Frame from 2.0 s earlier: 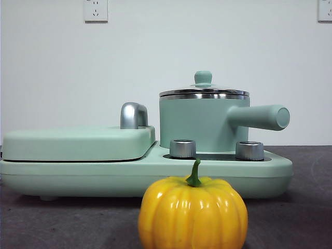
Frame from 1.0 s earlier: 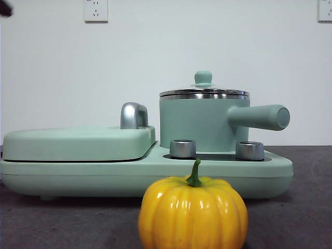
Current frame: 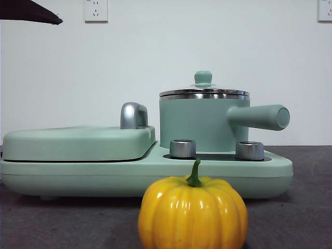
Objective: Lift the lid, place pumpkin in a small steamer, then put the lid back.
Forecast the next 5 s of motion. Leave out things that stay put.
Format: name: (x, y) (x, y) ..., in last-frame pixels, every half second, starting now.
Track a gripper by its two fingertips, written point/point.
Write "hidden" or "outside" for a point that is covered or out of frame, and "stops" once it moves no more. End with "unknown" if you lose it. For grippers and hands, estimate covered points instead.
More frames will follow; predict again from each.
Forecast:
glass lid with green knob: (204, 87) (204, 87) (204, 87) (204, 87) (204, 87) (204, 87) (204, 87) (198, 73) (167, 33) (128, 29) (100, 38)
left gripper: (62, 22)/(73, 0) (105, 22)/(132, 0) (148, 38)/(183, 10) (177, 62)/(216, 44) (189, 79)/(225, 70) (195, 85)/(221, 83) (198, 84)/(215, 83) (193, 69)/(211, 67) (163, 24)/(181, 20) (124, 19)/(143, 16) (96, 28)/(115, 26)
right gripper: outside outside outside outside outside outside outside outside outside (243, 4)/(283, 35) (187, 42)/(248, 85)

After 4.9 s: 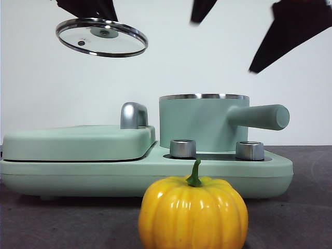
glass lid with green knob: (102, 37) (93, 39) stops
yellow toy pumpkin: (193, 214) (193, 214) (193, 214) (193, 214) (193, 214) (199, 215) (192, 118) (186, 54) (201, 92) hidden hidden
left gripper: (98, 27)/(117, 25) (89, 29)/(108, 26) stops
right gripper: (195, 23)/(253, 72) (157, 115)/(231, 136) (148, 188)/(224, 183) (141, 219)/(220, 204) (140, 237)/(218, 213) (154, 239)/(220, 216) (158, 122)/(213, 123) (162, 54)/(207, 62) (181, 91)/(218, 95) (188, 114)/(222, 116) (188, 121)/(221, 123)

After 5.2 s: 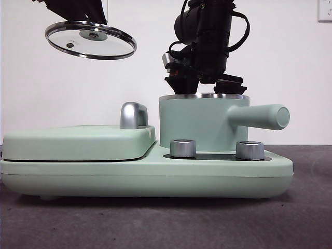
glass lid with green knob: (91, 40) (91, 39) (91, 39) (92, 39) (100, 37) (134, 33) (192, 51) (206, 73) (208, 86) (207, 86) (203, 86)
left gripper: (87, 30)/(106, 26) (88, 30)/(107, 26) (88, 30)/(107, 26) (88, 29)/(107, 26) (96, 27)/(115, 24) (129, 23)/(148, 20) (185, 43)/(204, 40) (199, 67)/(218, 64) (202, 82)/(220, 79) (201, 83)/(219, 80) (198, 84)/(216, 81)
right gripper: (188, 121)/(220, 123) (182, 121)/(223, 124) (180, 111)/(222, 116) (174, 59)/(213, 70) outside outside outside outside outside outside outside

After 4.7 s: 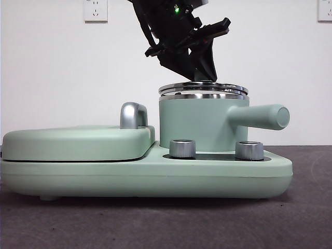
glass lid with green knob: (203, 86) (203, 86) (210, 86) (205, 87) stops
left gripper: (198, 83)/(216, 80) (198, 84)/(216, 81) (206, 81)/(224, 80) (200, 84)/(217, 82) (161, 36)/(199, 7) outside outside outside outside outside outside

